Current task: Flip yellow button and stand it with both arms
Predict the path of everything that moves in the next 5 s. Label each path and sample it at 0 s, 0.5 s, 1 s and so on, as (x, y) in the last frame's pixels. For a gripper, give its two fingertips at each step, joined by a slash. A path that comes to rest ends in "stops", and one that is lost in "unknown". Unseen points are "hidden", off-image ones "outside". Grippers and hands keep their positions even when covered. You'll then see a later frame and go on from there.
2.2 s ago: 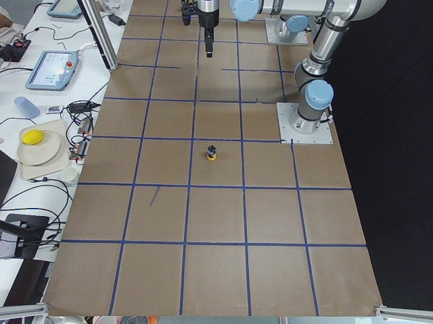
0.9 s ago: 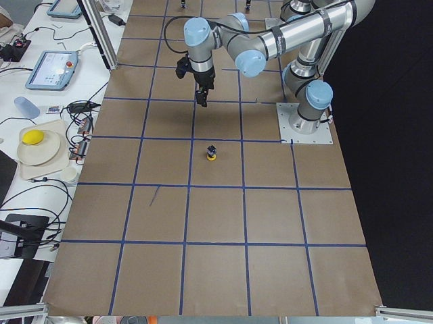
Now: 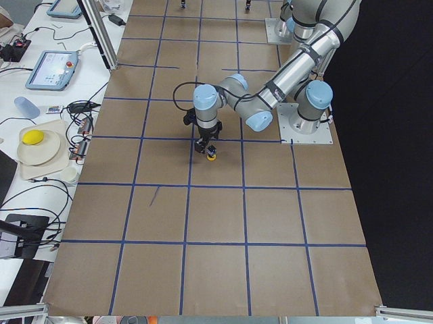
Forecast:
yellow and black push button: (212, 153) (209, 150) (207, 147) (206, 145) hidden hidden hidden hidden hidden hidden hidden
robot's left gripper: (204, 153)/(216, 140) (205, 157)/(217, 146) (207, 155)/(213, 150) (204, 131)/(209, 127) (210, 81)/(214, 75) (216, 34)/(217, 27) (215, 2)/outside outside stops

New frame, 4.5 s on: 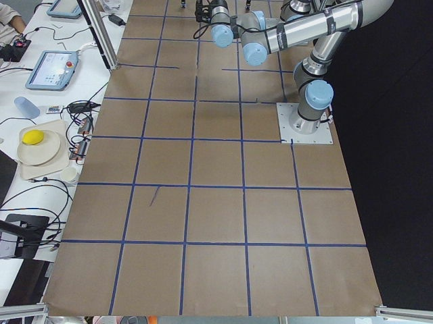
robot's left gripper: outside outside outside outside outside outside outside (216, 2)/outside (217, 25)/(217, 6) (210, 48)/(210, 31) (205, 63)/(205, 48)

